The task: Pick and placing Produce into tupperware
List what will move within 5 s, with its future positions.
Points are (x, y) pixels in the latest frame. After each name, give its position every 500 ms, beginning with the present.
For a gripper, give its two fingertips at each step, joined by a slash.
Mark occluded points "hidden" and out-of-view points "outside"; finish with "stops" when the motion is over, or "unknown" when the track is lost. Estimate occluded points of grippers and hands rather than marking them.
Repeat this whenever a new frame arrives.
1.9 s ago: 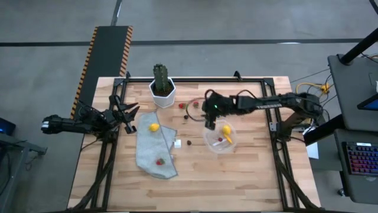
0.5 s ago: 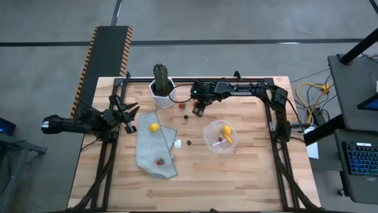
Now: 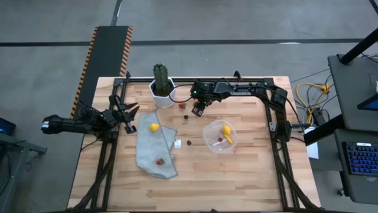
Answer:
robot's right gripper: (197, 106)/(200, 102) (197, 108)/(199, 104) (196, 109)/(198, 106) (195, 109)/(198, 105) (197, 110)/(198, 106) (191, 111)/(190, 106) (192, 109)/(191, 104) (193, 108)/(192, 104) (194, 107)/(193, 104) (197, 109)/(196, 103) (197, 107)/(196, 101)

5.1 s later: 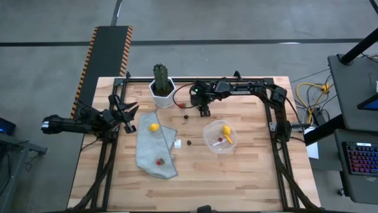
robot's right gripper: (197, 108)/(196, 101) (196, 108)/(196, 101) (198, 108)/(197, 101) (198, 106)/(198, 102) (199, 104)/(199, 100) (202, 110)/(202, 105) (214, 127)/(214, 122) (216, 133)/(217, 129) (216, 134)/(217, 129) (215, 133)/(216, 128) (204, 123)/(204, 118)

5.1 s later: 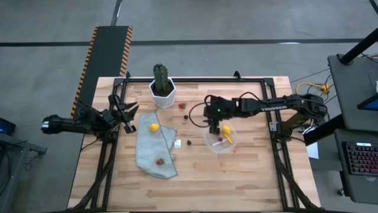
robot's left gripper: (138, 103)/(139, 105) (138, 103)/(139, 105) (138, 103)/(139, 105) (138, 103)/(139, 105) (138, 103)/(139, 105) (138, 103)/(139, 105) (139, 104)/(140, 106) (140, 104)/(142, 106) (141, 105)/(143, 107) (150, 105)/(151, 107) (148, 105)/(152, 114)
robot's right gripper: (203, 121)/(203, 116) (199, 116)/(199, 111) (201, 117)/(201, 114) (221, 120)/(221, 120) (232, 121)/(232, 121) (235, 124)/(235, 124) (236, 128)/(236, 128) (239, 130)/(239, 130) (237, 127)/(237, 127) stops

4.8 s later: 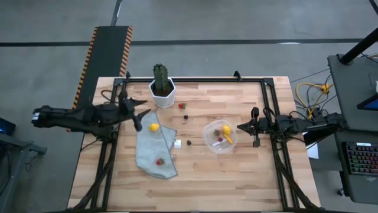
robot's left gripper: (148, 102)/(152, 109) (154, 114)/(157, 123) (154, 120)/(156, 129) (153, 122)/(155, 131) (155, 124)/(156, 133) (156, 124)/(157, 133) (157, 125)/(157, 131) (164, 122)/(164, 129) (186, 120)/(185, 127) (206, 124)/(203, 131) (214, 127)/(211, 134)

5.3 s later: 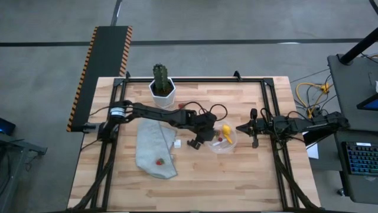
robot's left gripper: (214, 132)/(211, 138) (215, 132)/(211, 138) (215, 131)/(211, 139) (215, 131)/(211, 138) (215, 131)/(211, 138) (216, 128)/(211, 137) (213, 117)/(209, 127) (196, 114)/(193, 125) (176, 125)/(177, 137) (166, 144)/(168, 156) (165, 152)/(168, 164)

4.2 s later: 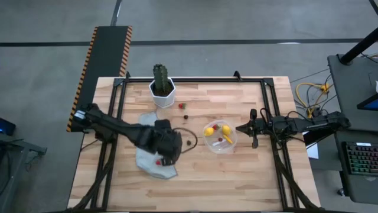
robot's left gripper: (174, 135)/(175, 147) (164, 149)/(166, 161) (165, 154)/(167, 165) (164, 154)/(165, 165) (165, 154)/(166, 165) (165, 158)/(166, 162) (166, 161)/(166, 161) (170, 159)/(170, 159) (191, 145)/(191, 145) (212, 133)/(212, 133) (217, 137)/(217, 137)

